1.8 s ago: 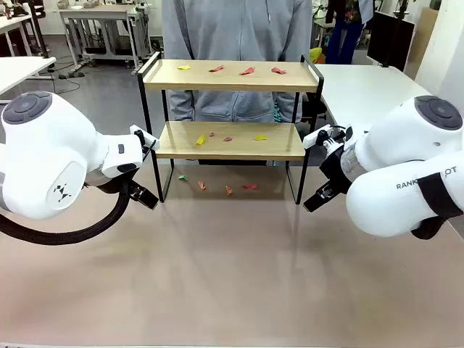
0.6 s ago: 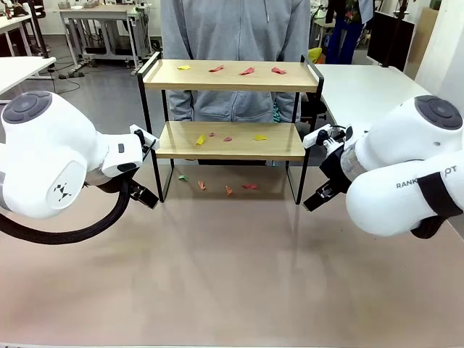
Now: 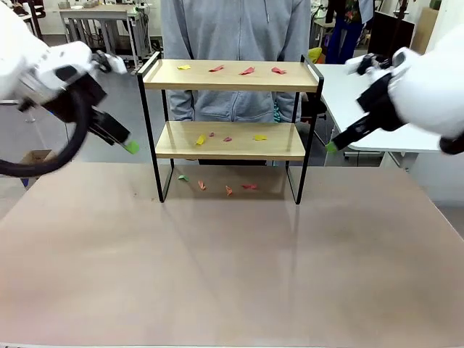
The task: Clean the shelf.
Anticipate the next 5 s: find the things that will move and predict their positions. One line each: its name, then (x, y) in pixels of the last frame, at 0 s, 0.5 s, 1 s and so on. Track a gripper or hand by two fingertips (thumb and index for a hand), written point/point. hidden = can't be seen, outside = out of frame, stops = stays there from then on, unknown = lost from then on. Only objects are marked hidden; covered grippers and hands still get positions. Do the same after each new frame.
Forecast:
turquoise microfiber duster: (278, 130) (278, 130) (278, 130) (278, 130) (278, 130) (278, 130) (278, 130) (278, 130) (284, 125) (301, 114) (343, 97)
hand on the right: outside outside outside outside outside outside outside outside outside (312, 122)/(312, 135) (354, 92)/(348, 114)
robot's left gripper: (136, 153)/(116, 144) (95, 139)/(98, 130) (92, 152)/(98, 140) (88, 151)/(95, 141) (61, 126)/(72, 121) (45, 126)/(61, 116) (49, 129)/(60, 112) (63, 132)/(70, 115) stops
robot's right gripper: (350, 137)/(327, 149) (385, 133)/(379, 150) (395, 138)/(393, 156) (394, 139)/(393, 157) (419, 111)/(423, 125) (422, 113)/(432, 127) (423, 121)/(433, 135) stops

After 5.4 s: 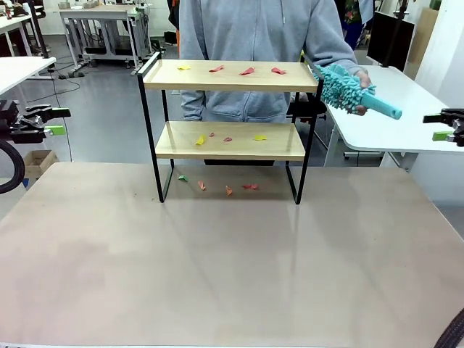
turquoise microfiber duster: (355, 92) (353, 91) (350, 89) (347, 88) (344, 87) stops
hand on the right: (364, 87)/(359, 111) (362, 86)/(356, 110) (359, 85)/(353, 110) (355, 84)/(349, 108) (351, 83)/(345, 107) (347, 81)/(342, 105) (347, 82)/(341, 106) stops
robot's right gripper: (423, 121)/(433, 136) (423, 121)/(433, 136) (423, 121)/(434, 135) (448, 85)/(455, 98) (442, 49)/(435, 58) (404, 56)/(386, 64) (413, 54)/(395, 62) (384, 66)/(362, 75) (385, 89)/(357, 94) (377, 108)/(356, 111) (368, 110)/(361, 111)

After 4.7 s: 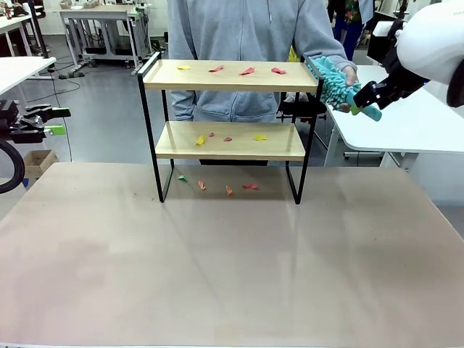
turquoise microfiber duster: (341, 88) (342, 88) (342, 92) (340, 95) (342, 97) (347, 101) (353, 105) (402, 137) (421, 176) (398, 210) (392, 217)
hand on the right: (349, 85)/(343, 108) (349, 84)/(343, 107) (358, 84)/(350, 112) outside outside outside outside outside outside outside outside
robot's right gripper: (373, 109)/(358, 111) (371, 110)/(359, 111) (370, 111)/(366, 112) (370, 113)/(366, 113) (370, 114)/(365, 114) (370, 114)/(365, 114) (380, 118)/(376, 118) outside outside outside (461, 202)/outside

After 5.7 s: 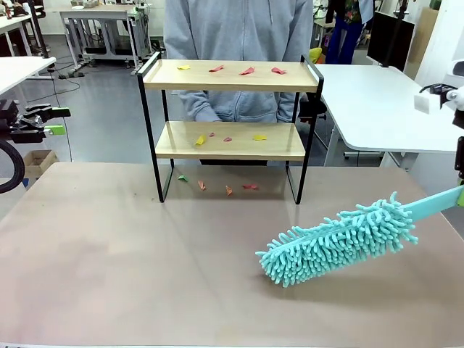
turquoise microfiber duster: (384, 227) (384, 227) (384, 227) (384, 227) (357, 216) (314, 215) (292, 215) (274, 208) (244, 200) (213, 193) (200, 187)
robot's right gripper: (462, 202)/outside (462, 202)/outside (462, 202)/outside (462, 202)/outside (444, 199)/(447, 202) (394, 210)/(394, 213) (339, 220)/(335, 223) (347, 229)/(343, 231) (295, 231)/(290, 233) (241, 217)/(235, 218) (215, 206)/(209, 205)

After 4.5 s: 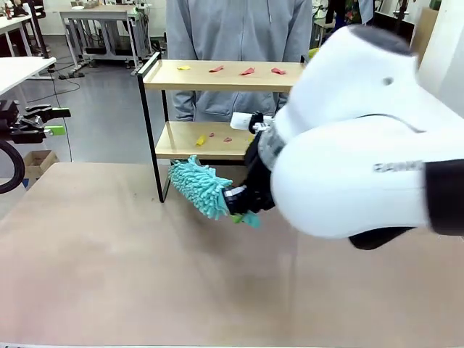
turquoise microfiber duster: (213, 193) (200, 187) (199, 188) (192, 185) (184, 183) (177, 187) (177, 189) (177, 190) (185, 190) (216, 189) (248, 187)
robot's right gripper: (241, 217)/(235, 218) (215, 206)/(209, 205) (214, 208)/(208, 207) (204, 207)/(199, 206) (180, 201)/(175, 200) (167, 208)/(162, 207) (169, 213)/(164, 211) (169, 214)/(164, 212) (177, 212)/(172, 210) (213, 215)/(208, 213) (245, 212)/(240, 210)

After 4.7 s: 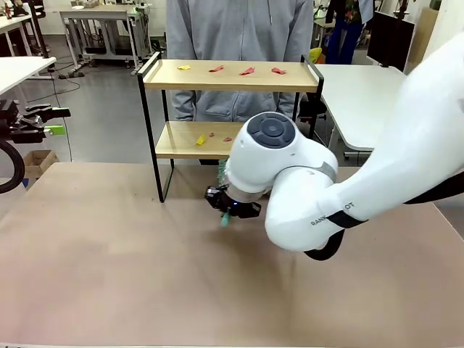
turquoise microfiber duster: (231, 189) (259, 185) (279, 183) (283, 181) (283, 180) (288, 179) (293, 181) (284, 189) (281, 216) (329, 224) (352, 231)
robot's right gripper: (227, 215)/(223, 213) (257, 211)/(252, 209) (295, 208)/(290, 206) (292, 206)/(286, 205) (292, 200)/(287, 199) (306, 198)/(300, 198) (323, 192)/(318, 193) (332, 199)/(328, 200) (343, 222)/(341, 225) (405, 228)/(405, 230) (460, 241)/(462, 244)

